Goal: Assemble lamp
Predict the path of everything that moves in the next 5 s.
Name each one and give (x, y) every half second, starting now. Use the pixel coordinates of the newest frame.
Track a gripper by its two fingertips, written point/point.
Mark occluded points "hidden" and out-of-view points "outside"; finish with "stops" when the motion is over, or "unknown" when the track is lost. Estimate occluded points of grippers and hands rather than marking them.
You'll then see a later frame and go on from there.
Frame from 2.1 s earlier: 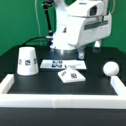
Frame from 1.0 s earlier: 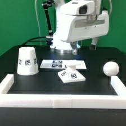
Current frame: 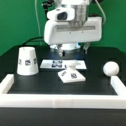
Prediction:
white lamp base: (72, 73) (72, 73) (72, 73) (72, 73) (74, 74) (77, 76) (80, 78) (89, 83) (98, 87) (104, 89) (105, 89)
gripper: (64, 55)/(82, 54) (63, 60)/(80, 58) (63, 63)/(80, 61) (63, 65)/(80, 63) (65, 65)/(78, 63) (67, 65)/(80, 63) (77, 70)/(91, 68) (87, 76)/(102, 74) (91, 80)/(108, 78) (99, 82)/(116, 80) (96, 82)/(118, 80)

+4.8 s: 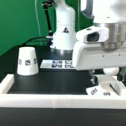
gripper: (97, 82)/(117, 80) (95, 79)/(118, 77) (94, 64)/(115, 63) (96, 65)/(116, 64) (99, 65)/(118, 65) (98, 65)/(118, 66) (98, 62)/(117, 64) (98, 61)/(116, 64) (101, 64)/(121, 64) (102, 65)/(122, 65) (103, 67)/(122, 68)

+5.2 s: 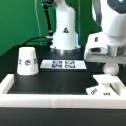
white light bulb: (111, 69) (109, 69) (108, 69) (108, 68) (106, 67) (104, 61) (101, 53) (100, 53) (96, 52) (94, 51) (91, 52)
gripper: (102, 67)/(121, 68) (100, 67)/(118, 68) (100, 70)/(118, 71) (98, 70)/(116, 72) (100, 71)/(114, 72) (96, 65)/(112, 65) (92, 55)/(108, 54) (91, 59)/(108, 57) (86, 49)/(104, 47) (84, 51)/(102, 49) (83, 50)/(100, 49)

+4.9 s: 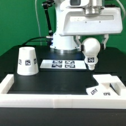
white light bulb: (91, 52) (90, 51) (90, 50) (94, 48) (106, 49) (104, 50) (105, 53) (105, 57) (105, 59) (107, 62) (107, 62)
gripper: (83, 50)/(100, 49) (83, 50)/(100, 49) (82, 47)/(98, 47) (80, 44)/(95, 45) (96, 42)/(112, 43) (95, 44)/(112, 45) (98, 47)/(114, 48) (98, 50)/(114, 51) (99, 52)/(115, 53) (100, 56)/(115, 57) (99, 57)/(116, 57)

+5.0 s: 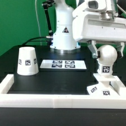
white light bulb: (107, 62) (106, 62) (106, 62) (106, 62) (107, 62) (107, 62) (107, 62) (108, 62) (107, 62) (108, 62) (111, 61)
gripper: (99, 57)/(116, 57) (100, 53)/(118, 54) (100, 48)/(118, 49) (102, 51)/(120, 50) (100, 55)/(117, 52) (99, 58)/(116, 54) (100, 58)/(114, 55) (99, 57)/(117, 56) (98, 56)/(118, 56) (99, 55)/(118, 57) (110, 54)/(121, 58)

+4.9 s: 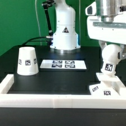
white light bulb: (110, 61) (110, 61) (107, 63) stops
gripper: (108, 54)/(120, 57) (112, 54)/(121, 58) (104, 55)/(123, 58) (96, 58)/(119, 58) (96, 59)/(119, 57) (97, 59)/(117, 56) (99, 59)/(111, 55) (104, 63)/(114, 59) (105, 63)/(114, 59) (103, 62)/(118, 60) (97, 62)/(117, 61)

